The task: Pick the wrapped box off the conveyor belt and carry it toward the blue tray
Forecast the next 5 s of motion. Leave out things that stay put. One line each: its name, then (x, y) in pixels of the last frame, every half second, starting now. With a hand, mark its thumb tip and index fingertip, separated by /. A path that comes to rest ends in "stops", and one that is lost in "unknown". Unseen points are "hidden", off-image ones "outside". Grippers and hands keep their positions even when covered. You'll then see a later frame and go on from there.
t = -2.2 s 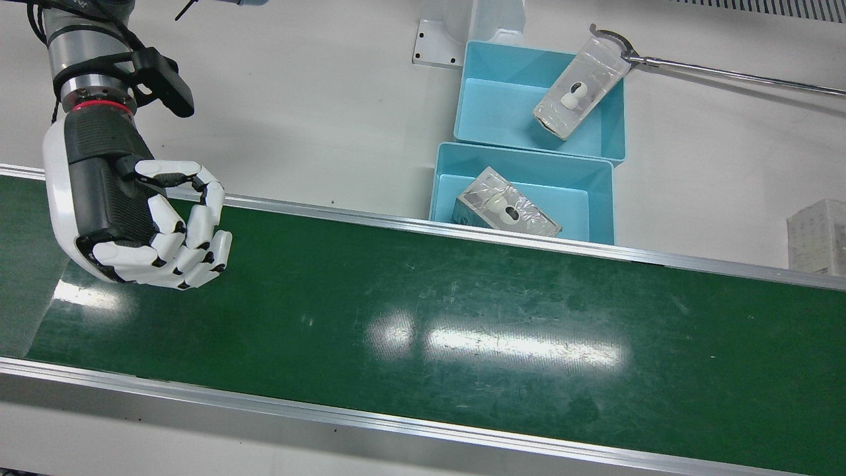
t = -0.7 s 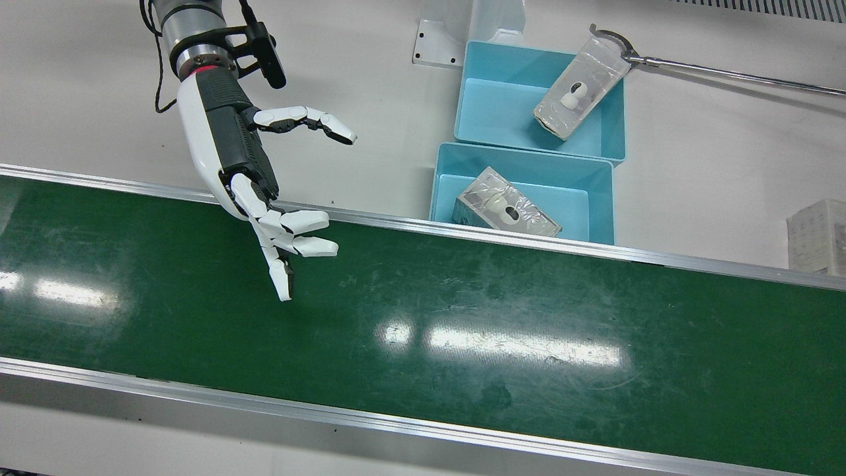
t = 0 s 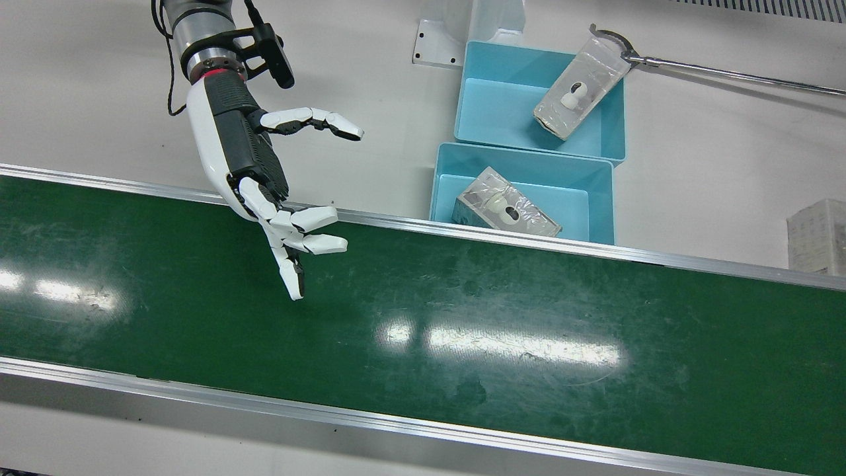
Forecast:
white plastic-wrapped box: hidden hidden hidden hidden hidden hidden hidden hidden (841, 325) (830, 321) (818, 316)
five-fingered robot hand: (362, 135)/(336, 213) (363, 138)/(339, 224) (363, 142)/(343, 236) (364, 145)/(346, 247) (366, 142)/(349, 235) (369, 139)/(351, 223) (372, 136)/(353, 215) stops

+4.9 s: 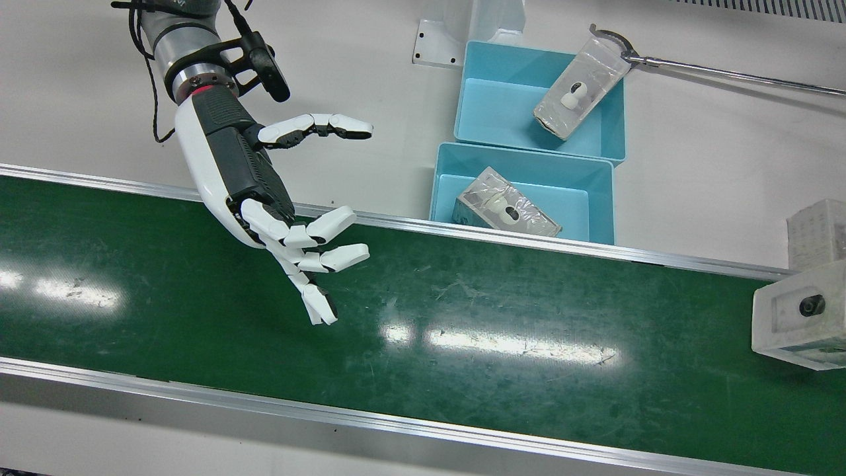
white plastic-wrapped box: (820, 316) (802, 312) (784, 307) (766, 304) (748, 301) (713, 296) (679, 292) (654, 288) (631, 284) (607, 280) (573, 275)
five-fingered robot hand: (371, 130)/(353, 213) (357, 131)/(334, 214) (350, 134)/(324, 215) (364, 142)/(342, 214) (378, 150)/(360, 214) (383, 154)/(367, 233) (387, 158)/(374, 253) (386, 163)/(375, 261) (386, 168)/(375, 267) (385, 172)/(376, 272) (387, 172)/(380, 273)

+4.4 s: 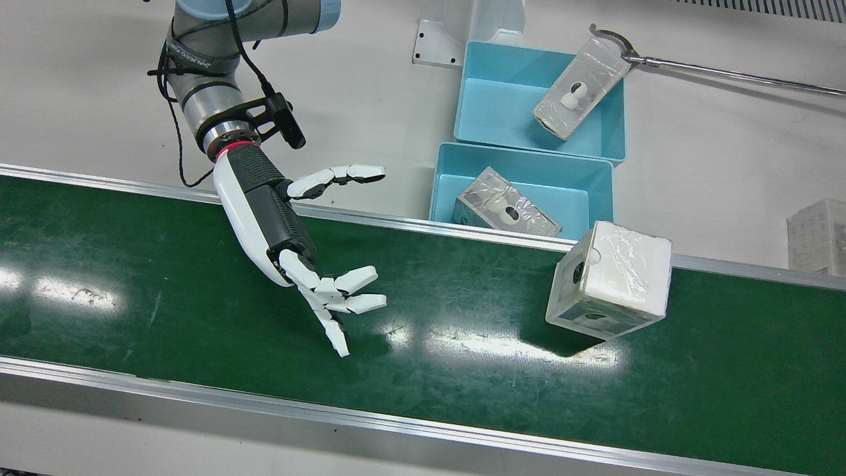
white plastic-wrapped box: (611, 280) (577, 275) (543, 271) (516, 267) (491, 263) (465, 260) (438, 256) (411, 253) (396, 230) (395, 185) (394, 140)
five-fingered robot hand: (385, 172)/(375, 272) (387, 172)/(380, 273) (389, 172)/(384, 274) (391, 175)/(386, 275) (393, 178)/(387, 277) (395, 181)/(389, 279) (397, 181)/(392, 279) (400, 180)/(395, 279) (393, 162)/(395, 255) (375, 125)/(390, 205) (357, 89)/(386, 156)

